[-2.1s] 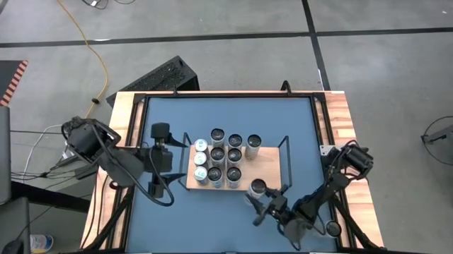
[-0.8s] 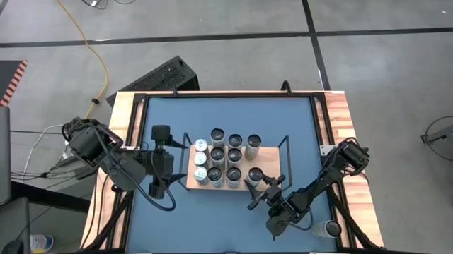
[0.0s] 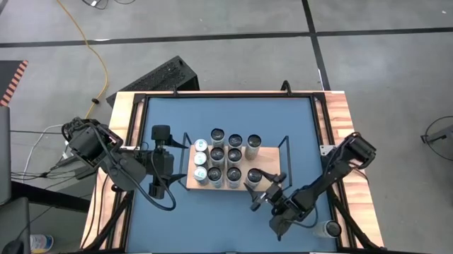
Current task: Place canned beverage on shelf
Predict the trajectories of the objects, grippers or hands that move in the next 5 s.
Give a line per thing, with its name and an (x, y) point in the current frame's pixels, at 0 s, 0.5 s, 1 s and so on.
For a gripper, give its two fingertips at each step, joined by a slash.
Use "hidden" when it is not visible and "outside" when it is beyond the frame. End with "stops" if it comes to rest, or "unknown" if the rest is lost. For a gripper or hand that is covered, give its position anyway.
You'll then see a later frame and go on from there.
silver can with black lid: (253, 179) (253, 179) (253, 179) (254, 178) (255, 177) (255, 177) (259, 174) (259, 169) (256, 167) stops
robot's right gripper: (245, 183)/(258, 170) (250, 183)/(261, 168) (249, 181)/(259, 165) (251, 179)/(260, 165) (250, 179)/(256, 167) (253, 179)/(256, 168) (255, 175)/(257, 163) (261, 168)/(262, 157) (253, 168)/(255, 158) stops

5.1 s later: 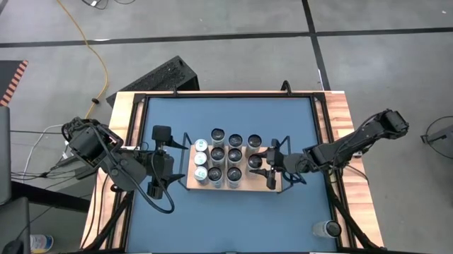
robot's right gripper: (250, 169)/(252, 157) (250, 168)/(252, 154) (250, 168)/(253, 154) (252, 169)/(254, 155) (261, 167)/(265, 152) (283, 179)/(286, 164) (323, 217)/(328, 202) (332, 235)/(337, 219) (333, 240)/(338, 223) (333, 241)/(339, 218) (329, 236)/(336, 215)

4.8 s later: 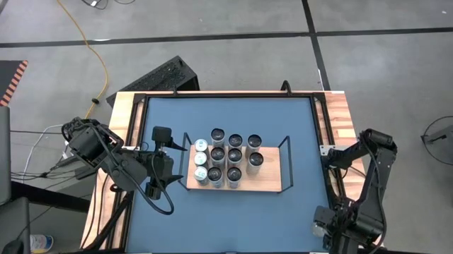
silver can with black lid: (327, 229) (324, 229) (321, 228) (313, 226) (286, 221) (260, 214) (252, 203) (252, 198) (258, 192) (263, 186) (263, 179)
robot's right gripper: (330, 237)/(336, 215) (332, 237)/(340, 216) (331, 234)/(337, 220) (317, 229)/(323, 220) (295, 226)/(302, 218) (268, 214)/(274, 204) (260, 203)/(266, 194) (265, 197)/(272, 188) (275, 191)/(282, 183) (270, 185)/(278, 177) (267, 178)/(275, 171)

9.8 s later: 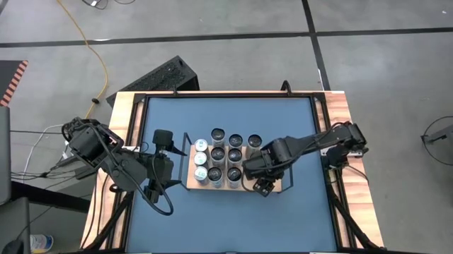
silver can with black lid: (264, 179) (264, 179) (264, 179) (264, 179) (263, 179) (259, 179) (256, 179) stops
robot's right gripper: (267, 185)/(277, 172) (267, 191)/(276, 176) (284, 182)/(289, 173) (280, 173)/(280, 173) (274, 176)/(274, 176) (268, 179)/(268, 179) (263, 179)/(263, 179) (267, 172)/(267, 172) (263, 162)/(263, 162) (267, 174)/(267, 174) (262, 190)/(262, 190)

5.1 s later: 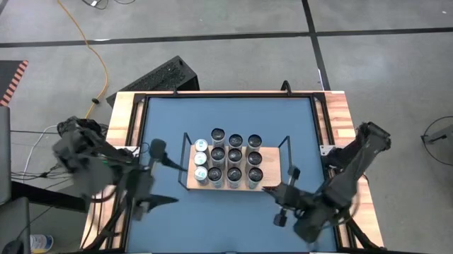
robot's left gripper: (190, 170)/(182, 197) (184, 175)/(175, 202) (152, 173)/(132, 198) (145, 158)/(127, 179) (159, 169)/(143, 186) (167, 176)/(153, 192) (158, 186)/(140, 199) (168, 180)/(156, 196) (171, 179)/(159, 194) stops
robot's right gripper: (262, 188)/(262, 188) (279, 165)/(279, 165) (294, 161)/(294, 161) (308, 158)/(308, 158) (303, 165)/(303, 165) (292, 164)/(292, 164) (289, 168)/(289, 168) stops

